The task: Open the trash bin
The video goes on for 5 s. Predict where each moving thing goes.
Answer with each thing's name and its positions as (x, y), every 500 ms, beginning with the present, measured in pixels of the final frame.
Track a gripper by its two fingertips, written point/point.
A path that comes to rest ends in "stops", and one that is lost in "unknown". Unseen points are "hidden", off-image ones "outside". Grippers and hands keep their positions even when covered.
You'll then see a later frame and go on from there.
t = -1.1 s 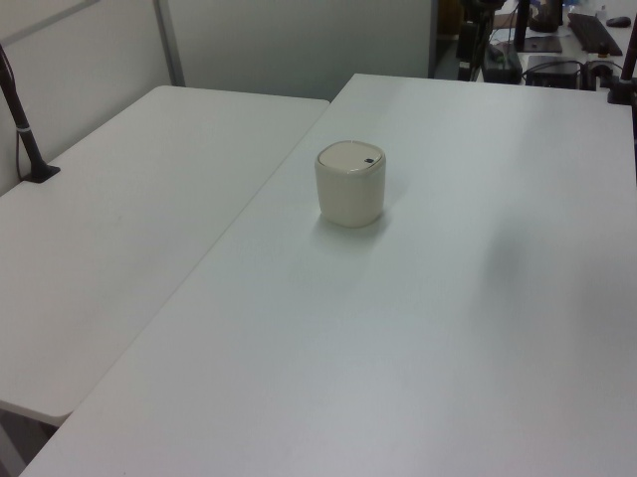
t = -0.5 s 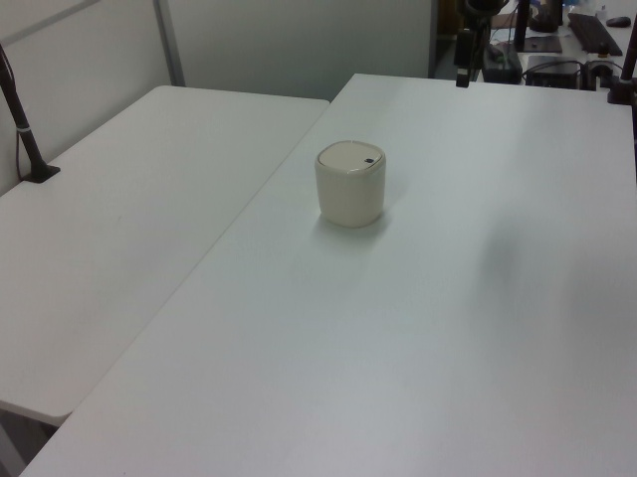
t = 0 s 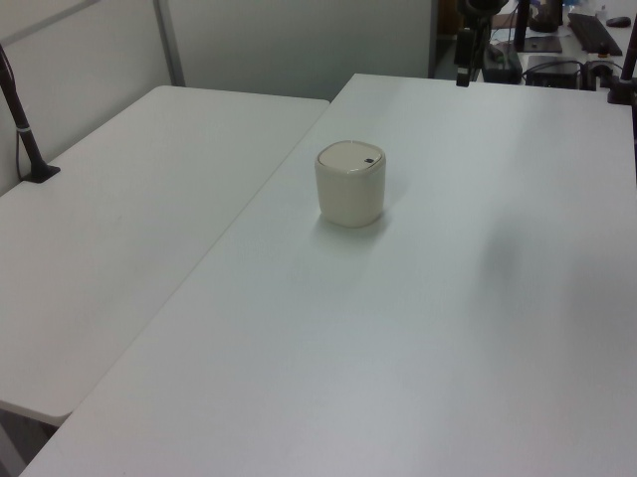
gripper: (476, 69)/(463, 86) (475, 71)/(463, 88) (468, 85)/(456, 103) (439, 97)/(432, 108) (396, 108)/(396, 108) (365, 140)/(365, 140) (361, 153)/(361, 154) (361, 157)/(361, 158) (361, 159)/(361, 159) (361, 159)/(361, 159) (370, 135)/(369, 136)

